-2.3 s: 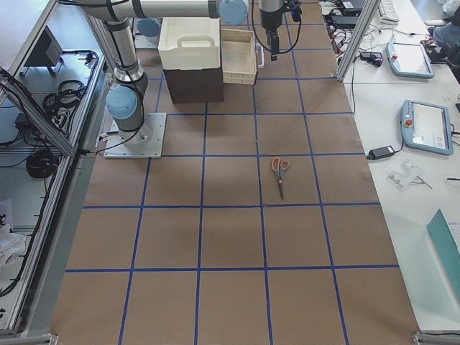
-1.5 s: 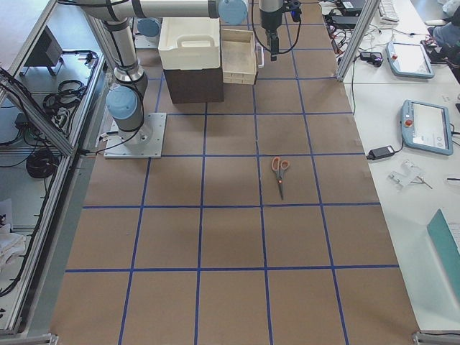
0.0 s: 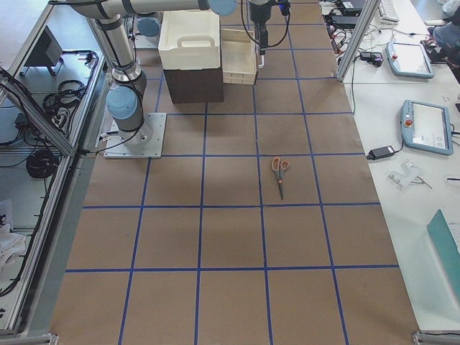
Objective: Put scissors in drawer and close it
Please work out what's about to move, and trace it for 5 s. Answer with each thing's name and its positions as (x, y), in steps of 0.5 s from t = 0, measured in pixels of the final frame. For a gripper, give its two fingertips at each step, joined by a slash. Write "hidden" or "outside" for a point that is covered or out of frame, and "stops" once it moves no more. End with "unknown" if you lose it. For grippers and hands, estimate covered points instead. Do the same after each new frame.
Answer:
robot's right gripper: (259, 40)/(263, 54) (254, 39)/(258, 54) (256, 39)/(262, 52) (256, 39)/(263, 53) (256, 44)/(265, 57) (252, 64)/(265, 76) (255, 104)/(271, 116) (266, 147)/(285, 156) (270, 168)/(289, 175) (269, 171)/(288, 176) (269, 173)/(288, 176)

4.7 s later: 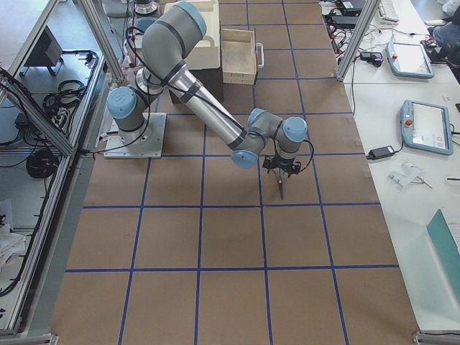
orange-handled scissors: (280, 174) (280, 174) (280, 172) (279, 151) (278, 130) (274, 106) (261, 75) (248, 43) (244, 39) (241, 40) (239, 42)
robot's right gripper: (269, 172)/(288, 176) (270, 174)/(287, 176) (274, 176)/(283, 177) (276, 174)/(285, 175) (273, 152)/(281, 153) (270, 103)/(279, 103) (259, 63)/(267, 63) (244, 43)/(251, 43) (239, 41)/(246, 42) (235, 45)/(242, 45) (234, 46)/(242, 47)

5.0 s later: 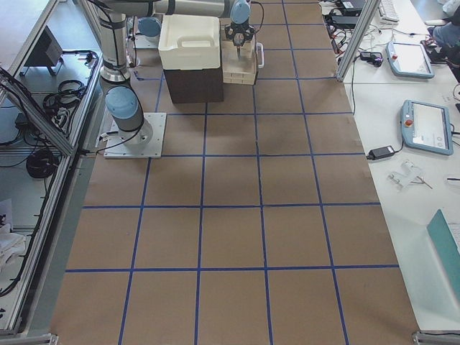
orange-handled scissors: (239, 42) (239, 48) (239, 55) stops
robot's right gripper: (234, 46)/(242, 47) (233, 46)/(246, 46) (240, 44)/(258, 46) (243, 43)/(258, 52) (245, 39)/(250, 53) (244, 36)/(245, 51) stops

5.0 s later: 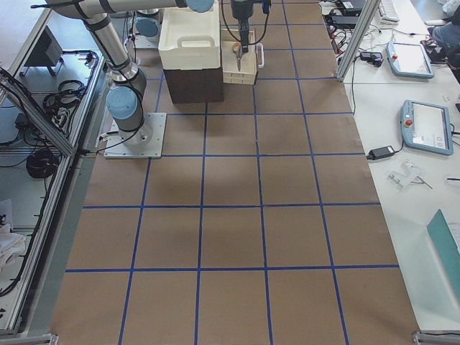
orange-handled scissors: (239, 55) (239, 55) (239, 55) (239, 55) (239, 55) (239, 55) (239, 54) (237, 54) (234, 53) (230, 53) (227, 52)
wooden drawer with white handle: (239, 57) (239, 57) (239, 57) (239, 57) (239, 57) (239, 57) (239, 57) (237, 56) (234, 56) (231, 56) (229, 55)
robot's left gripper: outside (279, 9)/(280, 17) (282, 31)/(281, 39) (278, 45)/(277, 53) (271, 44)/(270, 52) (268, 43)/(266, 51) (266, 43)/(265, 52) (264, 42)/(263, 50) (261, 42)/(259, 49) (257, 40)/(255, 48) (251, 37)/(249, 45)

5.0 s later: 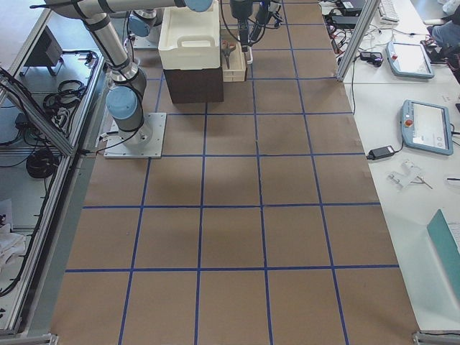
wooden drawer with white handle: (229, 55) (228, 55) (224, 55) (218, 55) (213, 55) (210, 55) (209, 55) stops
robot's left gripper: (251, 37)/(249, 45) (247, 37)/(246, 45) (243, 36)/(241, 44) (238, 35)/(237, 43) (230, 30)/(229, 39) (227, 31)/(227, 40) (226, 31)/(226, 40) (225, 30)/(225, 39) (223, 30)/(223, 39) (222, 29)/(222, 38) (227, 29)/(227, 38)

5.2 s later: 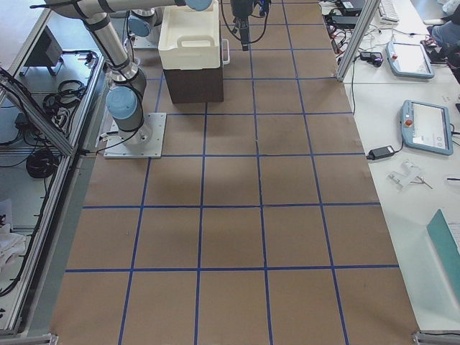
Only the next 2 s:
robot's left gripper: (234, 23)/(234, 32) outside/(248, 7) outside stops

